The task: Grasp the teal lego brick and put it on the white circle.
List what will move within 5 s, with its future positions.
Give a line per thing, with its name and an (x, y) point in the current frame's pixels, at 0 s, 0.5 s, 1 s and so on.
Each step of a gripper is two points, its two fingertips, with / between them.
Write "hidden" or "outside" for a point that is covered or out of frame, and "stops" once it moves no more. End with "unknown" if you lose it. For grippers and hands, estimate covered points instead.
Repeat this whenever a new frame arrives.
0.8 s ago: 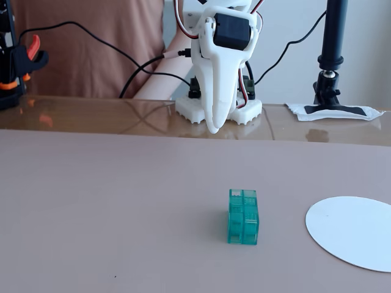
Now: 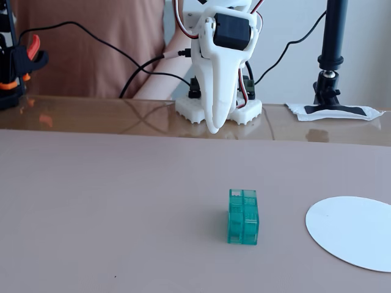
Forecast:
teal lego brick: (243, 217) (243, 217) (243, 217) (243, 217) (243, 217) (243, 217) (243, 217) (242, 212) (235, 191) (228, 169) (272, 120)
white robot gripper: (213, 132)/(218, 127) (213, 132)/(218, 127) (213, 132)/(218, 127) (213, 130)/(218, 125) (227, 93)/(232, 87) (221, 126)/(245, 128) (216, 159)/(258, 169) (212, 184)/(267, 200) (213, 174)/(257, 192) (213, 164)/(248, 185) (263, 119)/(289, 139)

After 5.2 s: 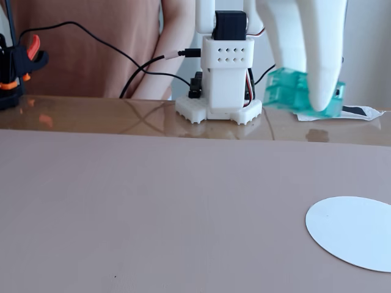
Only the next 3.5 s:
teal lego brick: (304, 93) (340, 145) (376, 197) (374, 203) (373, 210) stops
white robot gripper: (296, 92)/(319, 110) (329, 143)/(355, 150) (363, 194)/(390, 189) outside outside (243, 21)/(250, 8) (234, 76)/(239, 68) (227, 123)/(233, 117)

